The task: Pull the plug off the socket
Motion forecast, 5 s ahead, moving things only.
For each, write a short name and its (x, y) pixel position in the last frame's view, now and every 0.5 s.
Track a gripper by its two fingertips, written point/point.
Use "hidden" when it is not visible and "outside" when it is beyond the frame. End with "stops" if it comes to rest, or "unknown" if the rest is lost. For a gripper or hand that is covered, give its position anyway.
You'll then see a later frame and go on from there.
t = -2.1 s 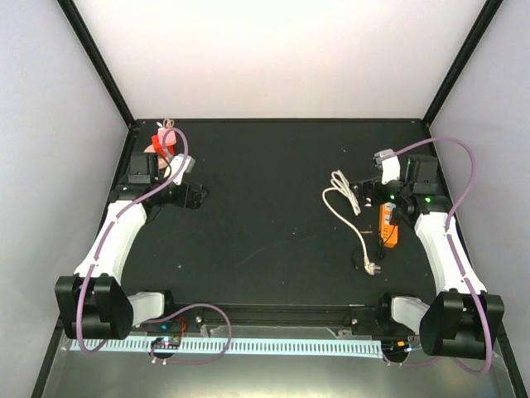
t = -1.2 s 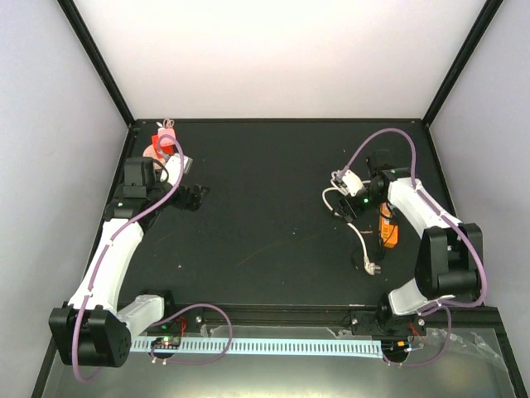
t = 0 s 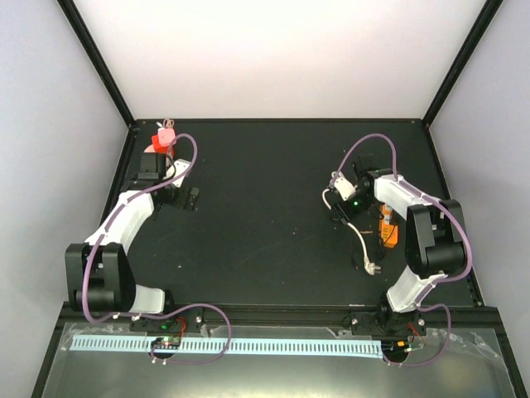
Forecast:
orange power strip: (388, 223) (388, 223) (388, 223) (383, 217) (362, 216) (338, 217) stops
black adapter plug: (395, 217) (395, 217) (395, 217) hidden hidden hidden (340, 213) stops
robot's left gripper: (171, 188)/(198, 197) (158, 187)/(184, 195) (159, 188)/(184, 195) (161, 185)/(186, 193) (166, 186)/(190, 195) (168, 184)/(192, 195) (176, 185)/(197, 198) (220, 196)/(230, 219) (256, 227)/(259, 249) (264, 226)/(267, 245) (269, 235)/(269, 237)
robot's right gripper: (332, 220)/(344, 213) (330, 220)/(342, 213) (324, 218)/(329, 215) (302, 216)/(303, 216) (269, 213)/(270, 212) (242, 211)/(243, 210) (241, 213)/(247, 205) (281, 185)/(288, 174) (331, 179)/(342, 172) (344, 193)/(361, 188) (342, 205)/(359, 202)

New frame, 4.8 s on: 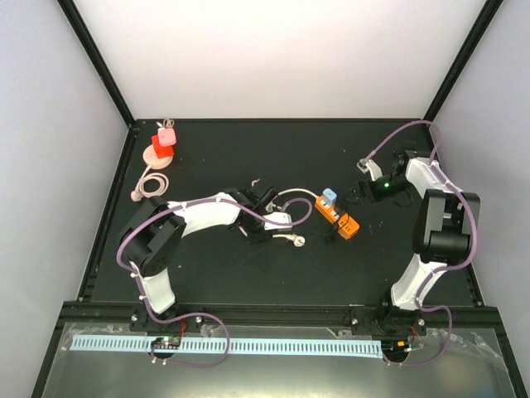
orange power strip: (336, 217) (336, 217) (333, 219) (310, 223) (287, 225) (274, 226) stops
light blue plug: (330, 197) (330, 197) (326, 197) (310, 200) (290, 202) (279, 204) stops
black adapter plug: (340, 213) (340, 213) (336, 214) (313, 218) (291, 219) (277, 220) stops
robot's left gripper: (267, 231)/(269, 240) (268, 229)/(269, 230) (260, 220)/(260, 221) (237, 222)/(237, 223) (214, 226)/(214, 227) (209, 221)/(214, 234) (223, 199)/(232, 219) (261, 200)/(266, 222) (267, 194)/(281, 214) (278, 188)/(289, 206) (268, 198)/(281, 216)
robot's right gripper: (344, 201)/(361, 197) (338, 211)/(354, 207) (327, 219)/(340, 214) (307, 226)/(319, 221) (282, 232)/(293, 225) (276, 229)/(286, 222) (293, 206)/(302, 199) (294, 198)/(304, 191) (301, 192)/(312, 187) (303, 193)/(314, 189) (290, 197)/(300, 193)

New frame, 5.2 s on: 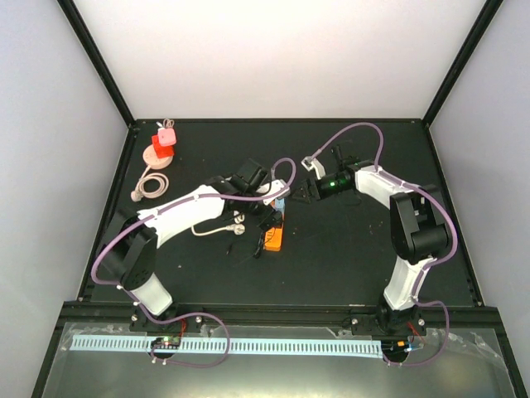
orange power strip: (274, 226) (274, 226) (274, 226) (274, 227) (275, 229) (272, 239) (268, 244) stops
light blue plug: (279, 204) hidden hidden hidden hidden hidden hidden hidden hidden (280, 229) (280, 229)
black adapter plug: (277, 220) (277, 220) (277, 220) (277, 221) (277, 223) (273, 233) (268, 239) stops
robot's left gripper: (267, 205)/(281, 223) (272, 211)/(286, 226) (274, 214)/(283, 226) (275, 215)/(282, 225) (276, 218)/(282, 228) (273, 228)/(276, 240) (269, 234)/(270, 246) (267, 233)/(270, 248) (267, 236)/(270, 246) (266, 236)/(268, 245) (267, 233)/(270, 241)
robot's right gripper: (289, 198)/(300, 194) (289, 197)/(301, 193) (289, 197)/(301, 193) (289, 197)/(301, 193) (289, 197)/(301, 194) (291, 209)/(303, 206) (285, 219)/(295, 214) (277, 226)/(286, 220) stops

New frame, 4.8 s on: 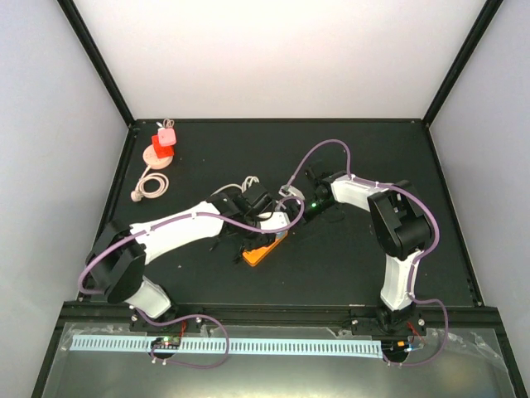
black adapter plug: (266, 237) (264, 236) (236, 222) (183, 215) (151, 216) (152, 217) (161, 217) (166, 218) (166, 218) (166, 218) hidden
robot's left gripper: (265, 235)/(268, 243) (265, 233)/(267, 241) (239, 216)/(243, 224) (183, 205)/(189, 212) (140, 207)/(147, 213) (140, 209)/(146, 215) (153, 212)/(158, 217) (155, 213)/(167, 223) (160, 208)/(180, 226) (194, 202)/(206, 224) (237, 235)/(237, 251)
robot's right gripper: (277, 229)/(286, 224) (277, 229)/(286, 223) (277, 222)/(287, 213) (276, 220)/(287, 210) (276, 221)/(287, 210) (277, 221)/(288, 211) (278, 220)/(288, 210) (278, 220)/(289, 210) (280, 221)/(291, 210) (283, 226)/(297, 212) (276, 233)/(289, 216)

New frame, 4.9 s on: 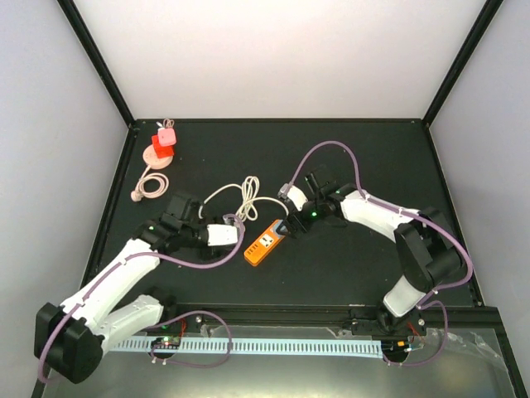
light blue plug: (280, 228) (280, 228) (280, 228) (280, 228) (280, 228) (279, 225) (278, 220) (285, 198) (283, 178) stops
robot's left gripper: (232, 230)/(233, 250) (255, 245)/(254, 252) (255, 247)/(255, 252) (257, 244)/(256, 248) (257, 243)/(257, 247) (257, 242)/(257, 246) (257, 241)/(256, 246) (258, 216)/(260, 238) (258, 185)/(266, 211) (265, 179)/(273, 200) (271, 181)/(275, 190)
robot's right gripper: (277, 232)/(290, 215) (274, 235)/(286, 219) (274, 236)/(283, 222) (275, 234)/(282, 223) (275, 234)/(282, 222) (275, 232)/(282, 220) (273, 227)/(280, 216) (284, 197)/(292, 190) (281, 178)/(287, 176) (277, 180)/(281, 178) (274, 183)/(278, 180)

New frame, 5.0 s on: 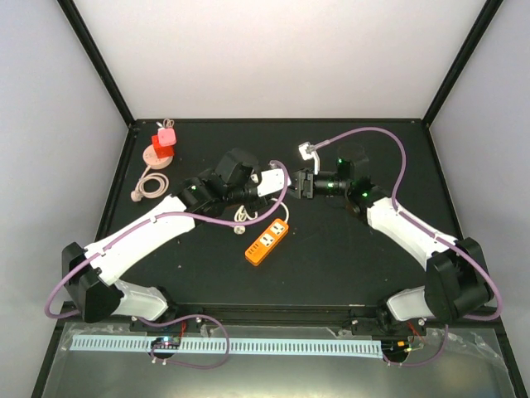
light blue plug: (285, 182) hidden hidden (194, 224) (170, 237) (165, 240) stops
robot's left gripper: (271, 181)/(275, 189) (260, 190)/(264, 198) (218, 204)/(222, 211) (184, 228)/(189, 234) (159, 242)/(165, 247) (157, 244)/(163, 248) (152, 238)/(168, 251) (148, 228)/(170, 247) (149, 224)/(171, 243) (155, 224)/(176, 244) (155, 218)/(177, 239)
robot's right gripper: (274, 183)/(278, 180) (273, 187)/(281, 180) (272, 197)/(284, 184) (264, 218)/(275, 202) (257, 227)/(268, 210) (254, 229)/(265, 212) (247, 232)/(257, 214) (247, 231)/(259, 213) (259, 219)/(272, 203) (271, 209)/(283, 197) (279, 206)/(285, 199)

